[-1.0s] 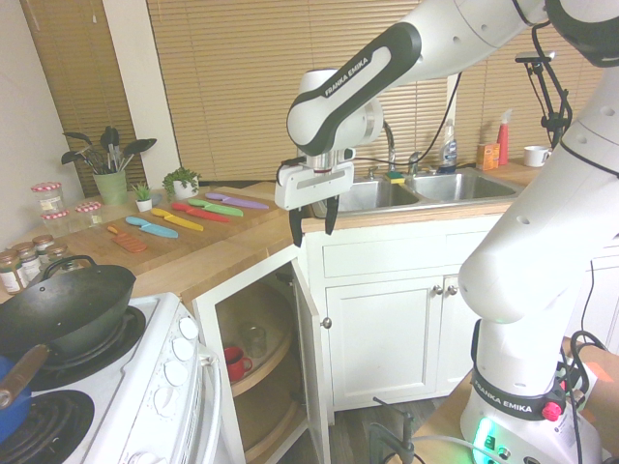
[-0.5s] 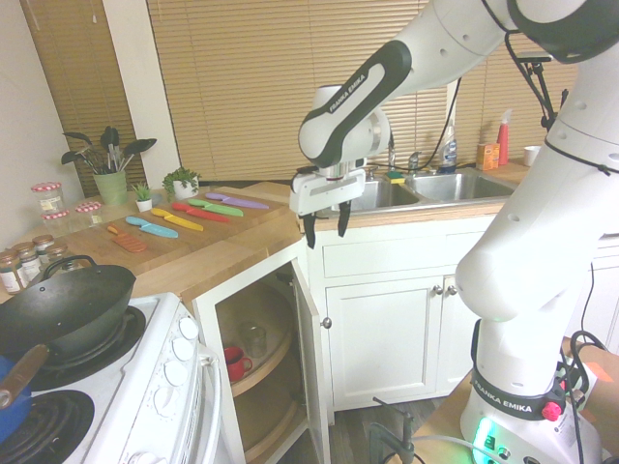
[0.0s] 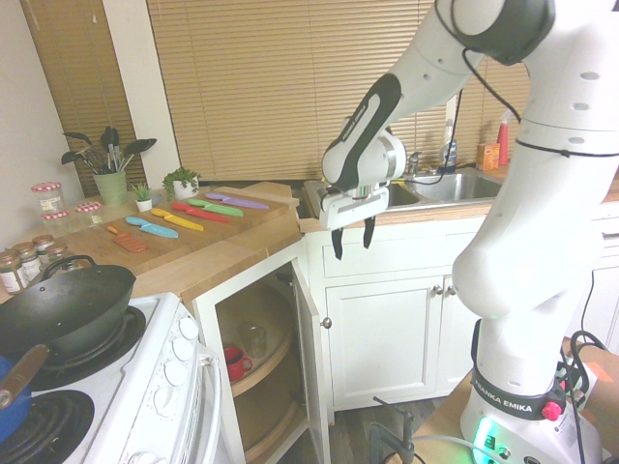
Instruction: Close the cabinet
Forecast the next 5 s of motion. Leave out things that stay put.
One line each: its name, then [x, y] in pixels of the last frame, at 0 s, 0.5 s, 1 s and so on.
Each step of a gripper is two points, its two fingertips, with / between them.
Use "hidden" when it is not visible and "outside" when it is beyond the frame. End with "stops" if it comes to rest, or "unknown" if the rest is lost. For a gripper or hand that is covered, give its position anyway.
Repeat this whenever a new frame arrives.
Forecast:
white cabinet door with metal knob: [312, 371] [312, 371] [312, 371] [312, 371] [312, 371] [312, 371] [312, 371] [312, 371] [306, 373] [294, 372] [277, 364]
robot gripper: [339, 259]/[367, 248] [339, 290]/[364, 277] [335, 298]/[357, 284] [331, 306]/[350, 290] [331, 301]/[344, 289] [337, 297]/[341, 293] [336, 302]/[339, 298] [324, 309]/[328, 305] [308, 312]/[311, 308] [289, 315]/[293, 310] [247, 309]/[251, 305]

